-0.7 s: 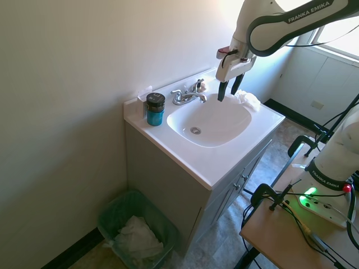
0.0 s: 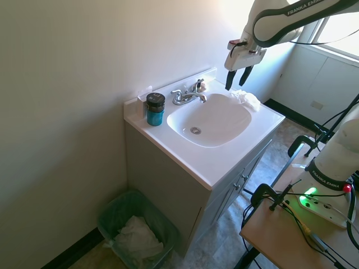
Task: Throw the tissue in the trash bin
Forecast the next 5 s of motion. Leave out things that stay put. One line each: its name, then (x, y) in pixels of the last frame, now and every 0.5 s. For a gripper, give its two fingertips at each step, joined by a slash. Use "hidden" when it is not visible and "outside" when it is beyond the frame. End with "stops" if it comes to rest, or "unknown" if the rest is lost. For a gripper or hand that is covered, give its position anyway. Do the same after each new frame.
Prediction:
crumpled white tissue: (247, 99) (247, 99) (247, 99) (247, 100) (245, 98) (240, 91) (234, 84) (209, 90) (170, 105) (138, 123) (134, 155)
gripper: (241, 84)/(229, 88) (250, 81)/(237, 83) (249, 87)/(236, 89) (250, 96)/(237, 97) (248, 97)/(237, 98) (244, 97)/(238, 98) (237, 91)/(236, 91) (206, 68)/(206, 68) (160, 84)/(160, 84) (133, 126)/(133, 126) (132, 141)/(132, 141)

